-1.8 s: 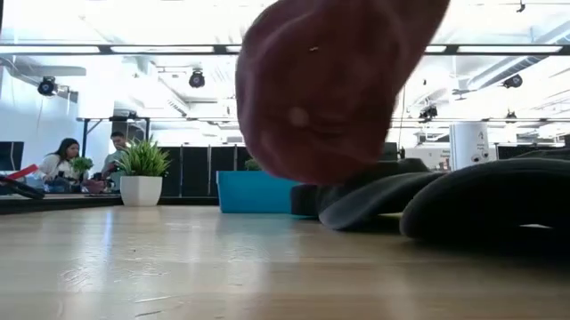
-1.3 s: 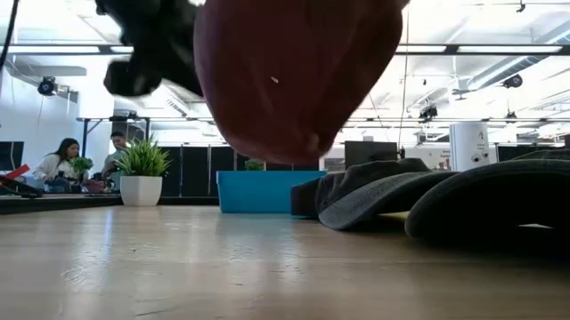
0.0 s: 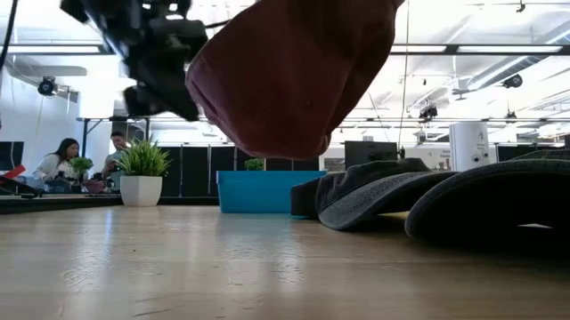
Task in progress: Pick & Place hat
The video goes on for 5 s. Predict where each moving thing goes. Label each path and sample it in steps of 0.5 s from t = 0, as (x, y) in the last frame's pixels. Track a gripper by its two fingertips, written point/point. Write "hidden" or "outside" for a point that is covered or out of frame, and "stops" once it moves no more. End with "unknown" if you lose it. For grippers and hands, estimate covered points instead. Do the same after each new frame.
maroon baseball cap: (294, 64) (301, 58) (283, 67) (263, 129) (253, 135) (248, 140) (249, 148) (248, 153) (245, 153) (240, 151) (239, 151)
robot's left gripper: (197, 119)/(198, 116) (265, 101)/(266, 96) (307, 94)/(309, 89) (303, 156)/(305, 153) (286, 156)/(288, 153) (215, 159)/(215, 156) (261, 124)/(263, 119) (221, 126)/(221, 123) (243, 153)/(244, 149) (268, 159)/(268, 156) (231, 149)/(232, 146)
robot's right gripper: outside outside (368, 23)/(367, 22) (348, 95)/(347, 95) (327, 106)/(326, 105) (327, 109)/(327, 108) (328, 131)/(327, 130) (325, 129)/(325, 129) (324, 129)/(324, 128) (320, 126)/(320, 125) (321, 125)/(320, 125)

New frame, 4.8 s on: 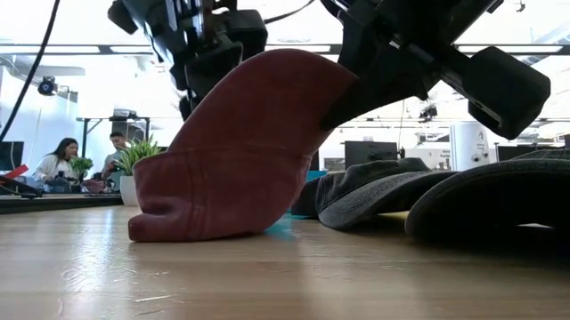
maroon baseball cap: (240, 151) (239, 150) (235, 158) (242, 167) (239, 160) (241, 158) (243, 157) (244, 156) (244, 159) (272, 169) (292, 167)
dark grey baseball cap: (379, 194) (379, 194) (379, 194) (379, 194) (379, 194) (379, 194) (379, 194) (379, 194) (379, 194) (383, 196) (392, 196)
robot's left gripper: (254, 131)/(254, 128) (182, 185)/(181, 182) (254, 179)/(254, 175) (285, 190)/(286, 187) (222, 144)/(221, 141) (199, 220)/(197, 218) (257, 173)/(256, 170) (229, 147)/(228, 144) (177, 165)/(170, 156) (175, 178)/(164, 167) (215, 134)/(201, 105)
robot's right gripper: (321, 126)/(320, 125) (320, 125)/(319, 124) (320, 141)/(320, 140) (317, 151)/(316, 150) (320, 142)/(319, 141) (320, 142)/(320, 141) (320, 141)/(319, 140) (320, 141)/(319, 140) (325, 143)/(304, 120) (352, 140)/(317, 104) (359, 140)/(327, 113)

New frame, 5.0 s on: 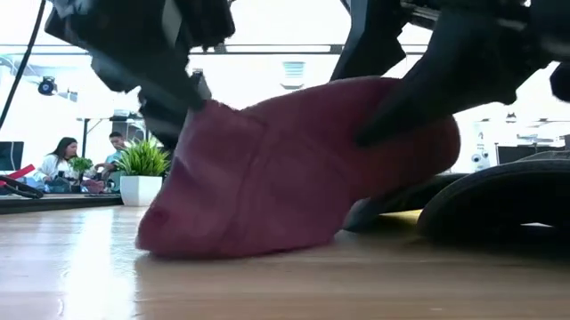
maroon baseball cap: (292, 167) (289, 178) (283, 176) (283, 176) (283, 178) (281, 176) (285, 172) (286, 106) (337, 66) (375, 96) (376, 137)
robot's left gripper: (215, 134)/(201, 105) (193, 153)/(177, 128) (269, 95)/(259, 58) (161, 95)/(139, 63) (110, 110)/(83, 82) (106, 118)/(81, 92) (98, 102)/(75, 72) (104, 64)/(94, 37) (124, 51)/(122, 28) (198, 65)/(203, 47) (240, 78)/(247, 62)
robot's right gripper: (359, 140)/(327, 113) (365, 113)/(330, 103) (309, 120)/(289, 117) (296, 124)/(275, 122) (269, 171)/(260, 160) (269, 175)/(268, 171) (271, 174)/(271, 174) (259, 74)/(260, 75) outside (384, 65)/(384, 66) (381, 104)/(381, 105)

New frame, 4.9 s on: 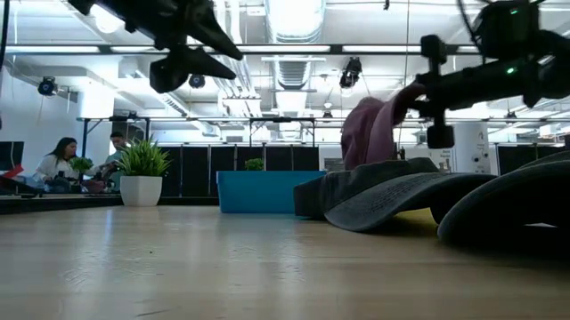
maroon baseball cap: (379, 135) (368, 144) (358, 153) (370, 149) (396, 157) (390, 161) (385, 164) (380, 167) (376, 169) (372, 171) (369, 174)
robot's left gripper: (234, 76)/(241, 61) (253, 103)/(260, 87) stops
robot's right gripper: (388, 107)/(388, 108) (355, 124)/(355, 124) (367, 131)/(368, 136) (382, 131)/(391, 149) (429, 131)/(444, 141) (402, 149)/(417, 159) (401, 136)/(415, 143) (407, 140)/(419, 143) (381, 168)/(391, 170) (412, 149)/(419, 148) (406, 187)/(407, 183)

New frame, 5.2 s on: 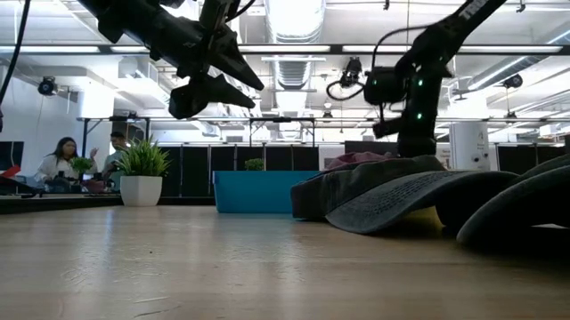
dark grey baseball cap: (401, 194) (401, 194) (401, 194) (401, 194) (402, 194) (400, 192) (395, 187) (392, 184) (389, 181) (378, 170) (361, 155)
dark grey baseball cap: (541, 202) (541, 202) (541, 202) (544, 203) (547, 205) (544, 204) (535, 201) (532, 200) (529, 199) stops
robot's left gripper: (253, 106)/(261, 91) (253, 106)/(261, 91) (253, 103)/(260, 87) (226, 103)/(229, 82) (196, 109)/(198, 86) (204, 110)/(206, 89) (207, 107)/(210, 86) (207, 108)/(211, 86) (210, 104)/(214, 82) (209, 105)/(214, 82) (227, 76)/(233, 51)
robot's right gripper: (410, 185)/(411, 181) (418, 128)/(422, 127) (427, 70)/(438, 86) (438, 115)/(467, 139) (458, 168)/(499, 189) (442, 176)/(476, 193) (404, 143)/(428, 158) (388, 114)/(409, 130) (406, 152)/(428, 165) (400, 143)/(411, 150) (412, 117)/(412, 117)

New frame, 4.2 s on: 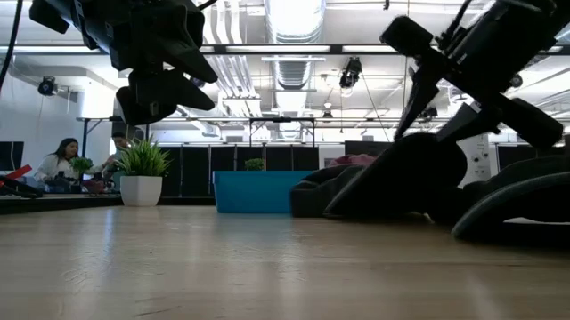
dark grey baseball cap: (387, 180) (371, 164) (355, 149) (338, 133) (338, 133) (259, 95) (237, 81) (199, 62) (189, 79) (178, 82) (165, 80)
robot's left gripper: (210, 104)/(214, 82) (209, 105)/(214, 82) (240, 47)/(244, 19) (228, 23)/outside (216, 125)/(219, 103) (346, 30)/outside (291, 128)/(290, 100) (290, 129)/(289, 102) (249, 36)/(243, 10) (186, 80)/(182, 66) (197, 166)/(193, 156)
robot's right gripper: (396, 140)/(416, 153) (405, 146)/(406, 147) (456, 88)/(456, 88) (466, 109)/(465, 109) (520, 108)/(519, 107) (409, 46)/(408, 45) (372, 5)/(371, 4) outside (341, 7)/(338, 3) (334, 27)/(332, 23) (305, 18)/(302, 13)

